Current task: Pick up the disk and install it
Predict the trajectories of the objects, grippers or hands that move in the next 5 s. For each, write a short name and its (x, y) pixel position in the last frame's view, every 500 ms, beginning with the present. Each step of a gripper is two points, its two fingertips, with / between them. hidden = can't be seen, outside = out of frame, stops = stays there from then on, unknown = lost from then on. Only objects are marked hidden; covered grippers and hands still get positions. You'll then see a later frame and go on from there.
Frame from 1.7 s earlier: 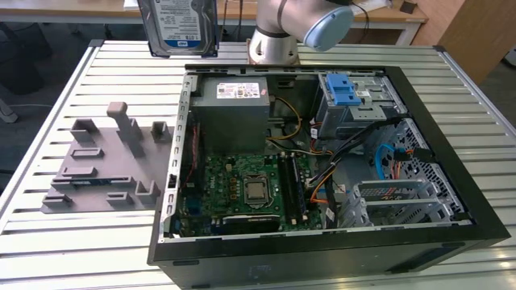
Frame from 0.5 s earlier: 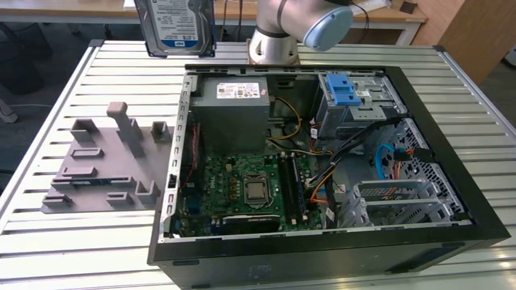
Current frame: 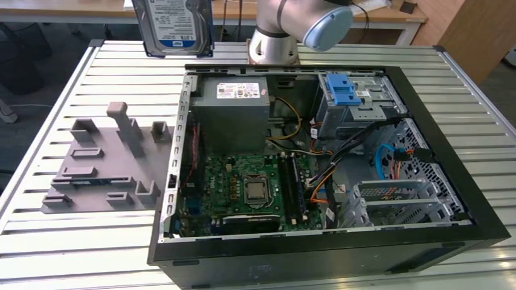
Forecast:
hard disk in blue caddy: (173, 14) (170, 14) (166, 14) (160, 14) (157, 16) (156, 17) (156, 18) (159, 19) (162, 20) (165, 21) (168, 22)

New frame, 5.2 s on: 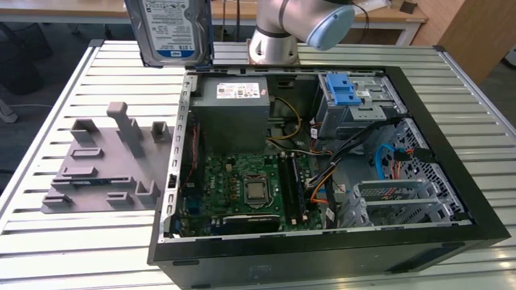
hard disk in blue caddy: (169, 23) (173, 24) (178, 25) (190, 26) (197, 27) (202, 28) (204, 29) (206, 31) (206, 32) (212, 33) (216, 33)
gripper: outside outside outside outside/(162, 1) outside/(170, 2) outside/(176, 3) outside/(178, 4) outside/(179, 6) outside/(181, 8) outside/(184, 9) (192, 0)/(190, 10)

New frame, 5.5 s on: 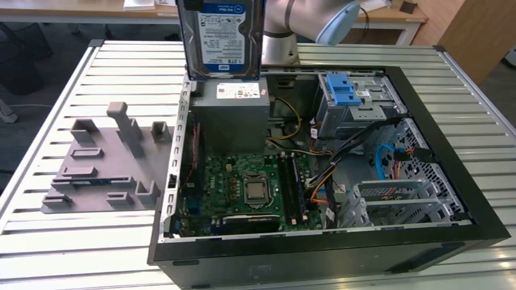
hard disk in blue caddy: (221, 34) (226, 35) (231, 36) (235, 37) (237, 38) (238, 40) (240, 41) (242, 43) (245, 45) (249, 47) (252, 49)
gripper: (198, 1)/(196, 10) (203, 1)/(201, 11) (210, 2)/(209, 12) (211, 4)/(210, 14) (215, 6)/(214, 16) (217, 7)/(216, 17) (217, 10)/(216, 20) (218, 11)/(217, 22) (221, 13)/(220, 23) (224, 16)/(223, 27) (226, 19)/(226, 30)

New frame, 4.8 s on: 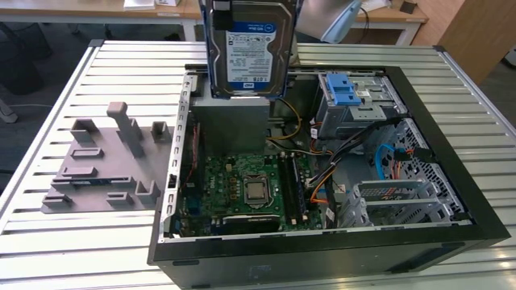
hard disk in blue caddy: (251, 48) (254, 50) (259, 52) (266, 53) (273, 55) (279, 57) (284, 59) (287, 61) (289, 63) (291, 65) (295, 67)
gripper: (225, 18)/(225, 29) (228, 20)/(227, 31) (233, 22)/(233, 33) (243, 23)/(243, 34) (252, 25)/(253, 37) (254, 29)/(255, 41) (258, 32)/(259, 44) (259, 35)/(261, 47) (261, 38)/(263, 50) (263, 39)/(265, 52) (265, 41)/(267, 53)

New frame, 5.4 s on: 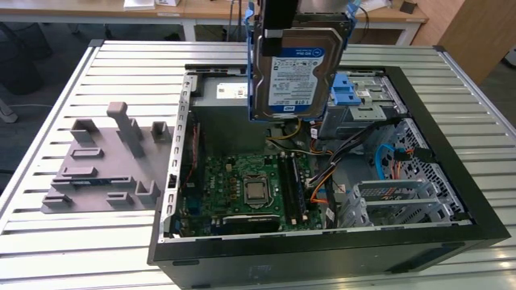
hard disk in blue caddy: (298, 68) (304, 68) (313, 70) (317, 72) (318, 73) (320, 79) (321, 85) (322, 91) (323, 97) (325, 104) (331, 109)
gripper: (268, 42)/(270, 54) (275, 43)/(277, 56) (284, 44)/(287, 57) (290, 46)/(293, 59) (290, 47)/(294, 61) (291, 50)/(294, 64) (292, 56)/(296, 70) (292, 61)/(296, 76) (293, 68)/(297, 83) (294, 77)/(298, 93) (297, 82)/(301, 99)

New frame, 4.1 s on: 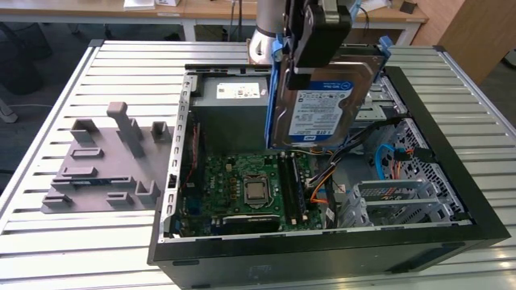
hard disk in blue caddy: (323, 98) (326, 106) (332, 109) (338, 112) (344, 113) (348, 117) (352, 122) (356, 127) (359, 131) (362, 135) (365, 139)
gripper: (293, 70)/(297, 85) (295, 78)/(299, 94) (298, 83)/(303, 99) (308, 84)/(313, 101) (315, 86)/(320, 103) (317, 89)/(322, 106) (321, 92)/(326, 109) (325, 97)/(331, 115) (329, 103)/(335, 121) (333, 109)/(339, 128) (333, 112)/(340, 132)

